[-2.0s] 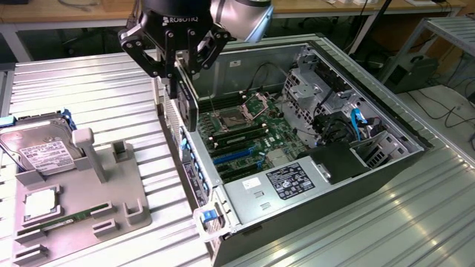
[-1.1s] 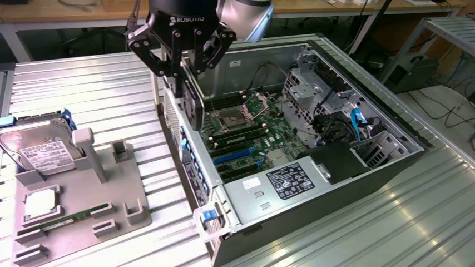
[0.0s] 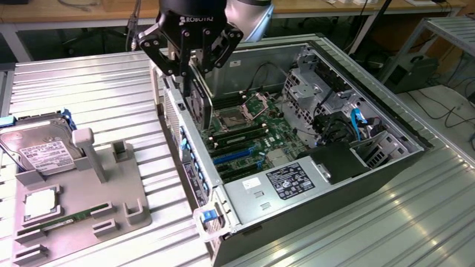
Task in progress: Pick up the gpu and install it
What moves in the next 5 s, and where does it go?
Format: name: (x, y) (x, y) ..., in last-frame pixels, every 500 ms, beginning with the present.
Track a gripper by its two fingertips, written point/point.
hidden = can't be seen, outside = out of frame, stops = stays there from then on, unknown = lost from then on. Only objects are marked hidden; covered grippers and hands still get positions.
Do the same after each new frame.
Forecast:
graphics card with black fan: (197, 90) (201, 90) (204, 90) (208, 90) (212, 90) (215, 89) (218, 89) (221, 89) (225, 88) (227, 88) (231, 88)
gripper: (199, 91)/(187, 93) (201, 90)/(190, 93) (205, 90)/(193, 92) (207, 90)/(196, 92) (210, 89)/(199, 91) (213, 89)/(202, 91) (215, 89)/(204, 91) (219, 88)/(208, 90) (223, 88)/(212, 90) (226, 87)/(215, 89) (229, 87)/(218, 89)

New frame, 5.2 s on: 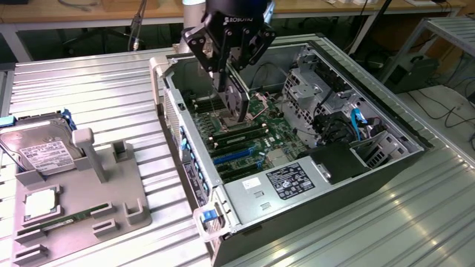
graphics card with black fan: (233, 88) (236, 87) (240, 86) (242, 86) (245, 86) (248, 86) (251, 85) (254, 85) (257, 85) (264, 83) (271, 82)
gripper: (230, 87)/(220, 89) (233, 86)/(223, 88) (236, 86)/(226, 88) (239, 85)/(229, 87) (242, 85)/(232, 87) (245, 85)/(236, 87) (248, 84)/(239, 86) (251, 84)/(242, 86) (254, 84)/(244, 86) (257, 83)/(248, 85) (261, 83)/(252, 85)

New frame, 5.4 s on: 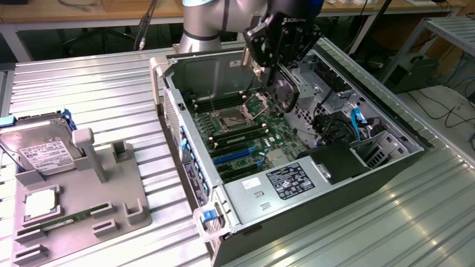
graphics card with black fan: (277, 81) (285, 79) (287, 78) (287, 78) (287, 78) (286, 77) stops
gripper: (272, 81)/(263, 83) (287, 79)/(278, 81) stops

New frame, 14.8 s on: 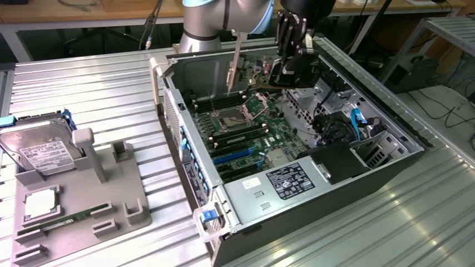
graphics card with black fan: (275, 71) (275, 72) (275, 73) (275, 74) (275, 76) (274, 77) (273, 78) (272, 78) (271, 79) stops
gripper: (279, 75)/(281, 81) (279, 75)/(282, 81) (278, 75)/(282, 82) (277, 76)/(282, 82) (277, 78)/(282, 84) (276, 78)/(281, 85) (275, 79)/(279, 86) (273, 77)/(277, 84) (272, 78)/(276, 85) (269, 79)/(273, 86) (270, 81)/(274, 88)

